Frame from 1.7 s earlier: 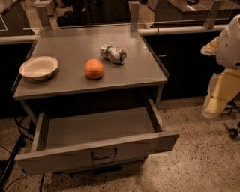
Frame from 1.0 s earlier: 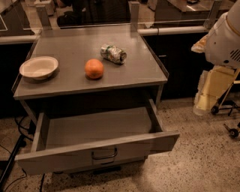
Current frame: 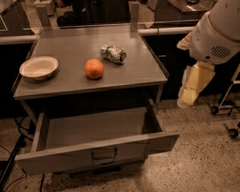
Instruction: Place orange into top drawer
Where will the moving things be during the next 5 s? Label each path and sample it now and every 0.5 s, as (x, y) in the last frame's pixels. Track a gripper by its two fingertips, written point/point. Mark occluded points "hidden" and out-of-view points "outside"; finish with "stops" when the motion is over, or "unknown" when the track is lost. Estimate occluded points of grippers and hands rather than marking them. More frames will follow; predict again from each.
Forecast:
robot gripper with yellow fingers: (183, 105)/(178, 45) (172, 98)/(167, 42) (162, 90)/(156, 39) (148, 87)/(144, 37) (140, 87)/(137, 37) (132, 88)/(130, 40) (121, 88)/(120, 41) (115, 86)/(114, 40) (113, 83)/(113, 39) (110, 80)/(112, 38) (109, 78)/(111, 36)

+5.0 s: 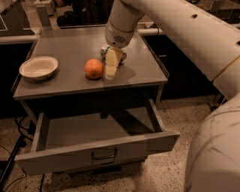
robot gripper with yellow fingers: (109, 78)/(111, 36) (107, 77)/(108, 37) (100, 81)/(102, 41) (102, 78)/(104, 40) (101, 78)/(102, 41) (98, 78)/(98, 41) (94, 78)/(94, 42) (93, 80)/(90, 47) (93, 81)/(89, 49) (94, 82)/(91, 50) (95, 84)/(93, 52)

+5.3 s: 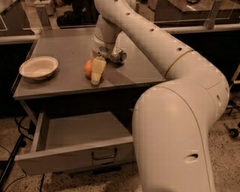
orange: (94, 69) (94, 69) (96, 68) (99, 66) (102, 72) (106, 80) (109, 89) (110, 94) (110, 99) (111, 108) (111, 118)
robot gripper with yellow fingers: (95, 83)/(93, 56) (94, 79)/(93, 61) (95, 77)/(96, 62) (98, 76)/(98, 60) (101, 82)/(102, 65) (105, 92)/(105, 74) (108, 101)/(109, 82) (109, 106)/(110, 87) (109, 111)/(110, 92) (110, 121)/(111, 101) (110, 130)/(111, 111)

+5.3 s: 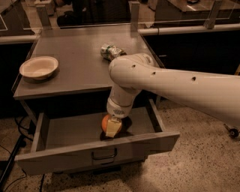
orange: (112, 124) (112, 126) (114, 125) (115, 123) (116, 125) (116, 126) (116, 125) (115, 129) stops
robot gripper with yellow fingers: (110, 136)/(111, 117) (110, 138)/(112, 120) (111, 136)/(113, 118) (112, 133)/(115, 116) (113, 135)/(115, 119) (113, 136)/(116, 119) (112, 134)/(115, 119) (111, 137)/(114, 122) stops

